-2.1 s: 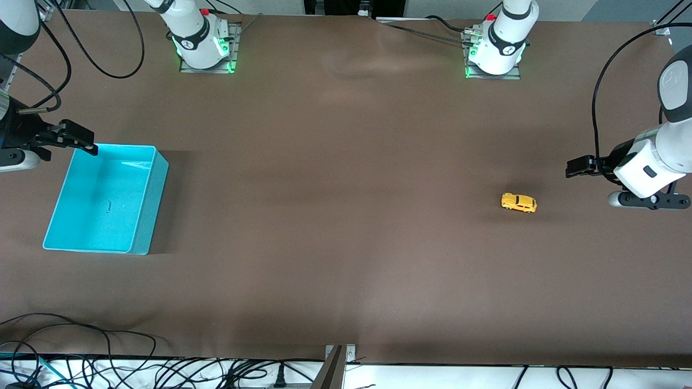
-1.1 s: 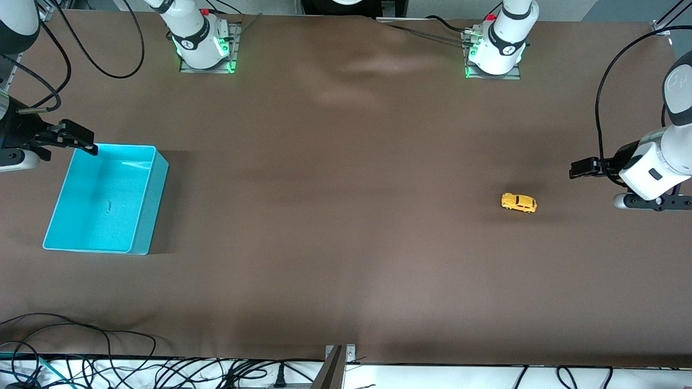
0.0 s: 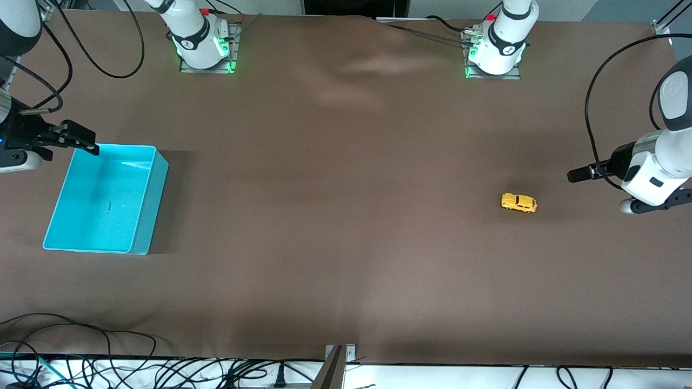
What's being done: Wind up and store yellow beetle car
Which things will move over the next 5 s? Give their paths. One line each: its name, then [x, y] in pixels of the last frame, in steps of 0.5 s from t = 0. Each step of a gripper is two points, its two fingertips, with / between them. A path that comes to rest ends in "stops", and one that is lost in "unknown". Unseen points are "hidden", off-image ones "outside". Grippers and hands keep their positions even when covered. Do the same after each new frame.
yellow toy beetle car: [519, 202] [519, 202] [519, 202] [519, 202] [519, 202] [519, 202] [519, 201] [514, 199] [500, 197] [487, 195] [496, 196]
robot's left gripper: [570, 177]/[605, 168] [570, 200]/[589, 174] [556, 215]/[558, 185] [535, 220]/[533, 192] [527, 218]/[525, 190] [522, 214]/[520, 187] [520, 211]/[519, 187] [518, 207]/[518, 194] [498, 205]/[498, 192] [483, 201]/[483, 188] [498, 203]/[497, 190]

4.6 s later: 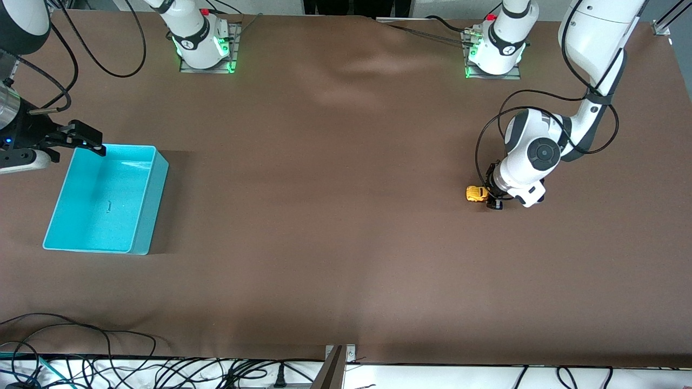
yellow toy beetle car: [483, 194] [501, 196] [519, 198] [531, 199] [532, 199] [500, 198] [415, 195] [332, 192] [282, 190] [265, 190] [261, 190]
robot's left gripper: [484, 201]/[484, 188] [503, 203]/[502, 190] [520, 204]/[519, 191] [535, 206]/[534, 193] [536, 206]/[535, 193] [543, 215]/[540, 189] [543, 216]/[540, 189] [549, 225]/[546, 197] [556, 233]/[555, 204] [557, 243]/[557, 213] [557, 234]/[576, 210]
robot's right gripper: [60, 158]/[102, 152] [63, 156]/[105, 150] [63, 156]/[105, 150] [63, 156]/[105, 150] [63, 156]/[105, 151] [63, 156]/[105, 151] [63, 156]/[105, 151] [60, 155]/[102, 150] [54, 155]/[96, 150] [55, 155]/[98, 150] [88, 169]/[129, 161]

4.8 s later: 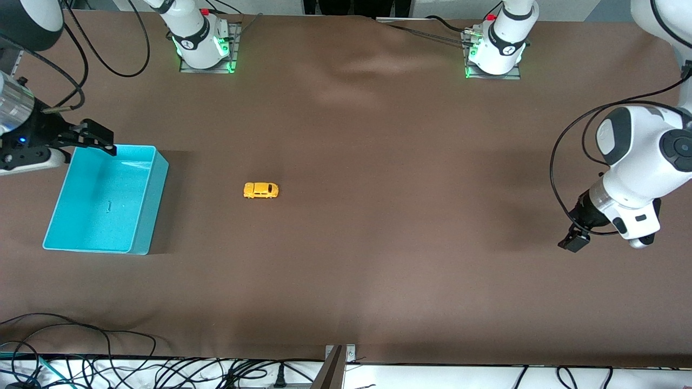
yellow toy beetle car: [261, 190] [261, 190] [261, 190] [261, 190] [261, 190] [261, 190] [261, 190] [263, 190] [251, 191] [214, 184] [175, 177]
robot's left gripper: [560, 245]/[569, 217] [565, 203]/[598, 187] [576, 186]/[615, 177] [577, 185]/[617, 178] [576, 184]/[617, 179] stops
robot's right gripper: [71, 159]/[113, 152] [135, 188]/[172, 179] [217, 196]/[247, 180] [245, 196]/[266, 172] [245, 202]/[259, 177] [251, 200]/[263, 175] [256, 199]/[267, 175] [261, 195]/[266, 183] [247, 197]/[252, 185] [218, 190]/[222, 177] [174, 186]/[174, 171]

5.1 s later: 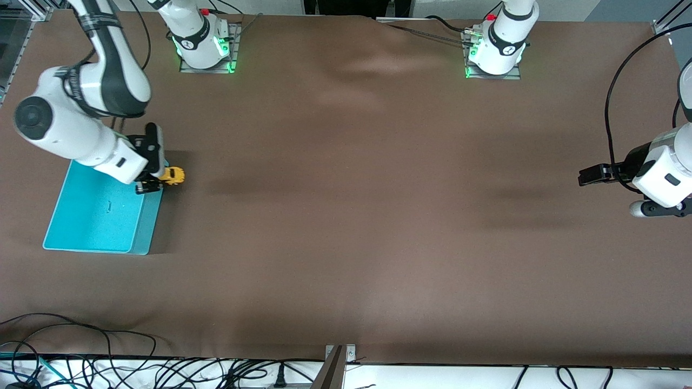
yellow toy beetle car: [166, 175] [120, 166] [106, 158] [114, 163] [115, 166] stops
robot's right gripper: [163, 184]/[162, 170] [120, 174]/[115, 161] [110, 165]/[106, 153] [116, 170]/[112, 159] [116, 171]/[113, 160] [116, 180]/[109, 160] [93, 194]/[85, 168] [83, 203]/[86, 170] [82, 199]/[107, 169] [81, 176]/[121, 162] [76, 158]/[117, 151]

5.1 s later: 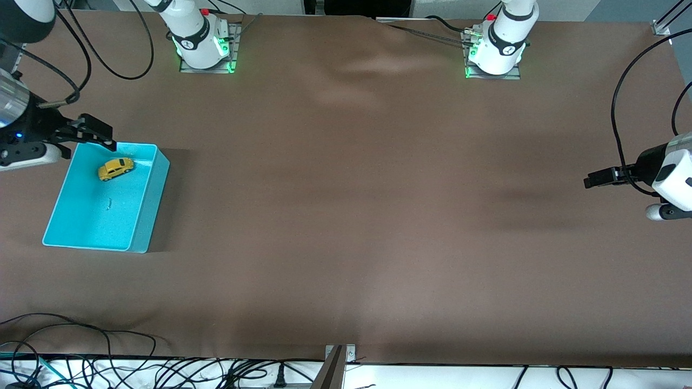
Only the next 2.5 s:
robot's right gripper: [70, 154]/[111, 147] [66, 149]/[108, 143] [62, 148]/[105, 142] [47, 141]/[90, 137] [33, 139]/[76, 138] [43, 141]/[85, 138]

